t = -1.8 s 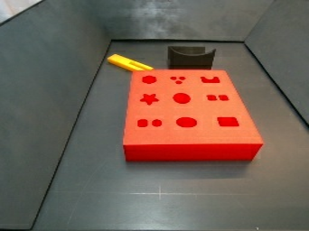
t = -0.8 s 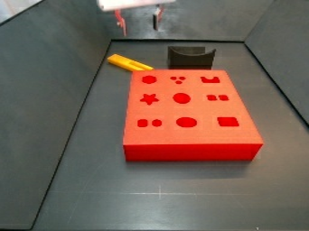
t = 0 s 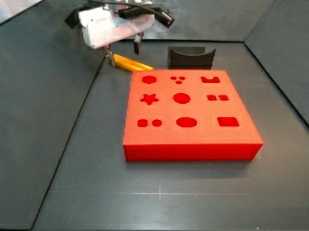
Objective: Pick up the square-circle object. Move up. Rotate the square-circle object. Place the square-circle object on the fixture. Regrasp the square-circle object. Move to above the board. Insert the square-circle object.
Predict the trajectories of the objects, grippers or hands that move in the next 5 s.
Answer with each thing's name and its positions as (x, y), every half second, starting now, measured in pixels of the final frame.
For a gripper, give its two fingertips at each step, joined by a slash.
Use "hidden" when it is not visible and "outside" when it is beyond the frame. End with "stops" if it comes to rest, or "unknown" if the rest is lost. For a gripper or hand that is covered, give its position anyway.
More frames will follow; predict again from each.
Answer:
yellow square-circle peg: (130, 64) (130, 64) (128, 65) (127, 64) (128, 61) (131, 51) (134, 38) (138, 28) stops
gripper: (137, 55)/(115, 64) (137, 63)/(117, 74) (132, 66)/(123, 70) (134, 65)/(125, 70) (134, 64)/(125, 68) (134, 51)/(125, 56) (143, 29)/(134, 34) (144, 28)/(133, 31) stops

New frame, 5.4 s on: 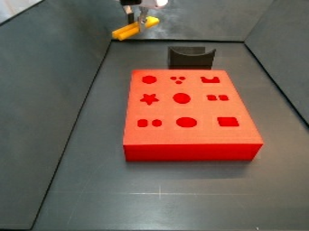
yellow square-circle peg: (137, 28) (137, 27) (138, 27) (138, 27) (139, 28) (139, 28) (140, 28) (138, 33) (136, 38) (137, 50) (138, 58)
gripper: (143, 31)/(134, 29) (141, 32)/(135, 28) (139, 32)/(137, 28) (137, 32)/(140, 28) (135, 32)/(141, 28) (133, 32)/(143, 28) (132, 31)/(144, 29) (132, 30)/(144, 29) (132, 37)/(144, 36) (132, 51)/(144, 50) (128, 60)/(149, 59)

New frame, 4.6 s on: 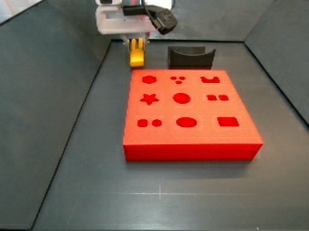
yellow square-circle peg: (137, 53) (138, 59) stops
gripper: (132, 53)/(144, 53) (127, 60)/(152, 59) (126, 48)/(152, 45) (125, 33)/(152, 30) (124, 35)/(151, 29) (127, 37)/(148, 28) (130, 38)/(144, 27) (135, 38)/(140, 27) (140, 38)/(136, 27) (145, 37)/(131, 28) (148, 35)/(128, 30)

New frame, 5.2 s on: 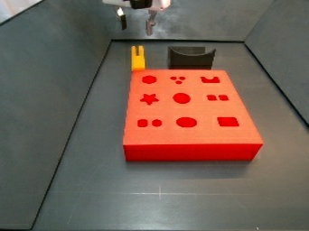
yellow square-circle peg: (138, 59) (138, 59) (138, 59) (138, 59) (138, 59) (136, 54) (136, 42) (136, 28) (136, 14) (139, 4) (151, 5)
gripper: (150, 35)/(126, 30) (151, 33)/(125, 32) (151, 33)/(124, 35) (151, 47)/(124, 48) (151, 58)/(125, 58) (144, 56)/(133, 56) (144, 43)/(132, 44) (145, 29)/(132, 29) (144, 10)/(130, 11) (146, 2)/(132, 3) (159, 6)/(144, 7)

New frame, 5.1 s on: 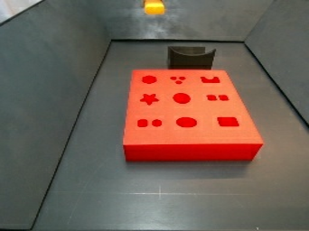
yellow square-circle peg: (154, 5) (168, 8) (180, 3) (191, 1) (196, 3) (196, 18) (194, 43) (193, 53) stops
gripper: (162, 6)/(147, 7) (176, 9)/(160, 10) (188, 7)/(173, 8) (199, 6)/(184, 7) (205, 6)/(190, 7) (202, 24)/(187, 24) (199, 50)/(186, 50) (200, 54)/(187, 54) (211, 43)/(181, 43) (216, 20)/(184, 20) (201, 19)/(169, 18)

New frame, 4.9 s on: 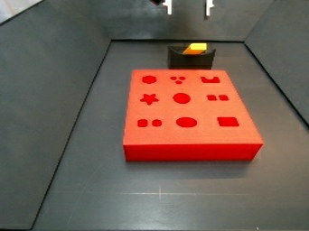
gripper: (205, 18)/(173, 18) (186, 18)/(154, 18) (168, 39)/(137, 36) (164, 53)/(137, 44) (161, 56)/(142, 41) (158, 57)/(148, 37) (155, 58)/(153, 34) (161, 57)/(161, 33) (174, 58)/(174, 33) (184, 58)/(184, 33) (193, 58)/(192, 33)

